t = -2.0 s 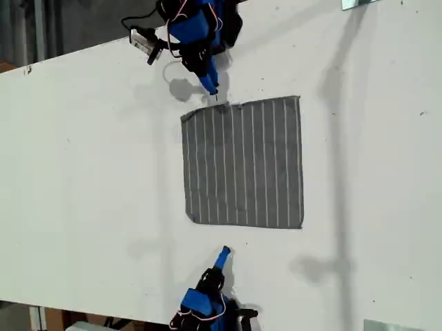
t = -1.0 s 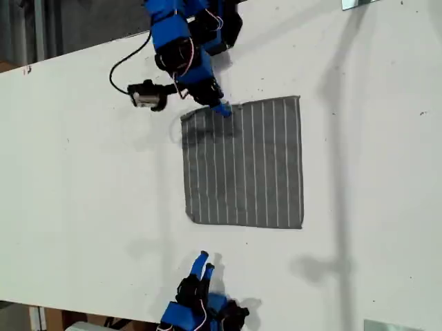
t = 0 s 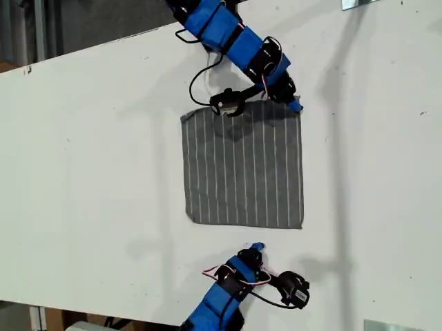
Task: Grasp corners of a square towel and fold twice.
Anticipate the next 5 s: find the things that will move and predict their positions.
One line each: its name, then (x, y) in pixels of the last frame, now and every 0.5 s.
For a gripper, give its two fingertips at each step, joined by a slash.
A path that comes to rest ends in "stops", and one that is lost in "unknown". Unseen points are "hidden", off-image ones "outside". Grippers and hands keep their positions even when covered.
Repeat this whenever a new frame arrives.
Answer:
grey striped towel: (244, 164) (243, 163) (243, 162) (243, 162) (243, 162) (243, 163) (242, 164) (234, 164) (221, 165) (209, 164) (201, 163)
robot's left gripper: (262, 257)/(264, 247) (261, 259)/(263, 248) (268, 251)/(272, 240) (287, 222)/(293, 212) (302, 221)/(310, 211) (302, 218)/(303, 217) (296, 225)/(297, 224) (271, 223)/(272, 223) (233, 220)/(233, 220) (195, 219)/(196, 219) (181, 222)/(181, 221)
robot's right gripper: (290, 97)/(283, 84) (290, 102)/(288, 99) (289, 103)/(289, 103) (289, 104)/(289, 103) (290, 104)/(290, 103) (293, 107)/(293, 107) (292, 105)/(291, 105) (267, 109)/(267, 109) (230, 112)/(230, 112) (194, 108)/(194, 107) (187, 103)/(187, 103)

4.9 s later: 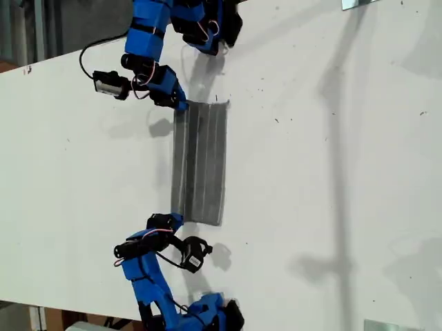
grey striped towel: (200, 163) (206, 162) (206, 163) (206, 163) (206, 163) (206, 164) (206, 164) (206, 163) (206, 154) (204, 135) (202, 147)
robot's left gripper: (179, 220)/(179, 220) (197, 222)/(197, 222) (207, 226)/(207, 226) (208, 228)/(212, 219) (203, 235)/(209, 219) (202, 241)/(207, 225) (207, 257)/(209, 242) (217, 265)/(214, 253) (220, 260)/(218, 255) (222, 260)/(220, 255) (224, 259)/(223, 253)
robot's right gripper: (182, 105)/(182, 104) (201, 99)/(201, 98) (212, 100)/(212, 99) (214, 98)/(213, 87) (206, 95)/(206, 80) (204, 98)/(202, 82) (206, 107)/(204, 94) (207, 108)/(205, 97) (210, 96)/(210, 95) (198, 84)/(198, 83) (188, 122)/(188, 121)

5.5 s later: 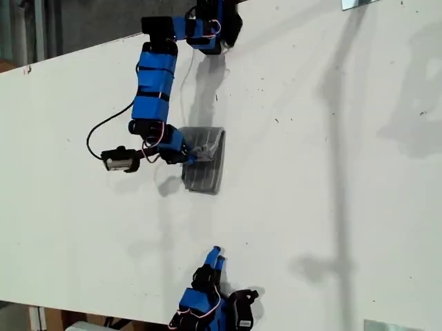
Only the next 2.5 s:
grey striped towel: (201, 159) (199, 172) (203, 173) stops
robot's right gripper: (189, 160)/(189, 160) (189, 177)/(189, 177) (185, 183)/(175, 165) (200, 131)/(198, 120) (226, 102)/(227, 93) (222, 87)/(222, 79)

